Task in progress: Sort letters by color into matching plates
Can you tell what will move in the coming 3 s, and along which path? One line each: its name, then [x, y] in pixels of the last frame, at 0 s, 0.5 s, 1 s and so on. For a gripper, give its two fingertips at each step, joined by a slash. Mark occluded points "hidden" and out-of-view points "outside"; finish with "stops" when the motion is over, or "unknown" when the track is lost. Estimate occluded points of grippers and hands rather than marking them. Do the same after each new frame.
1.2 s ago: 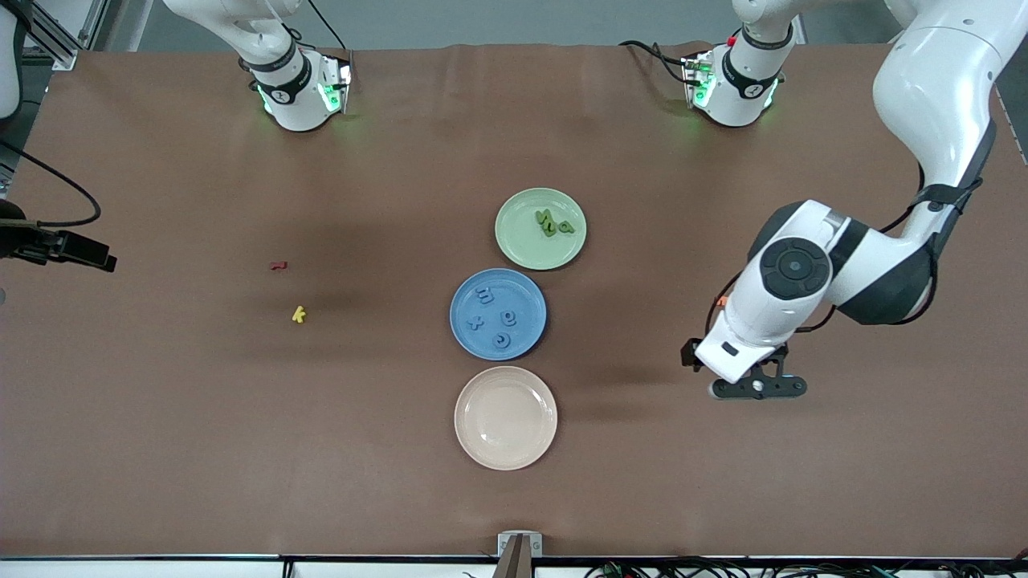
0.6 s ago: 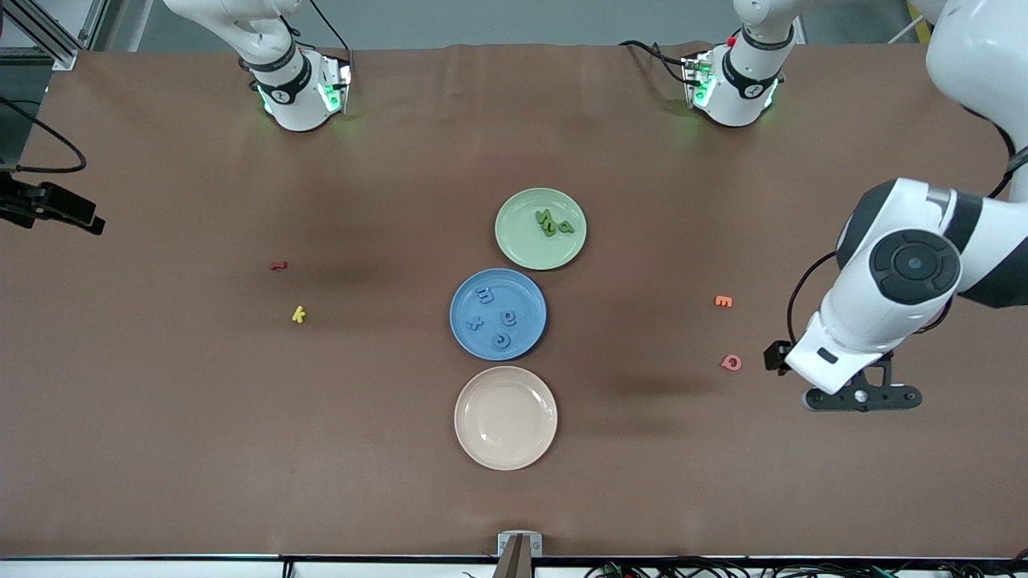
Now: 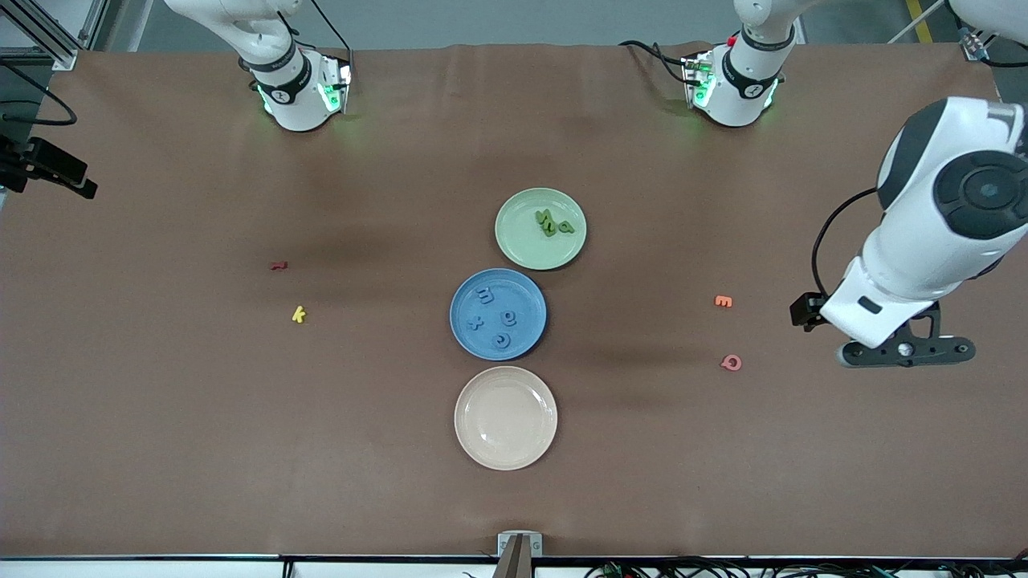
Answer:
robot's left gripper: [808, 327]/[875, 323] [820, 299]/[884, 290] [842, 255]/[908, 240] [842, 203]/[910, 192] [840, 186]/[908, 177] [842, 179]/[911, 175] [851, 177]/[920, 173]

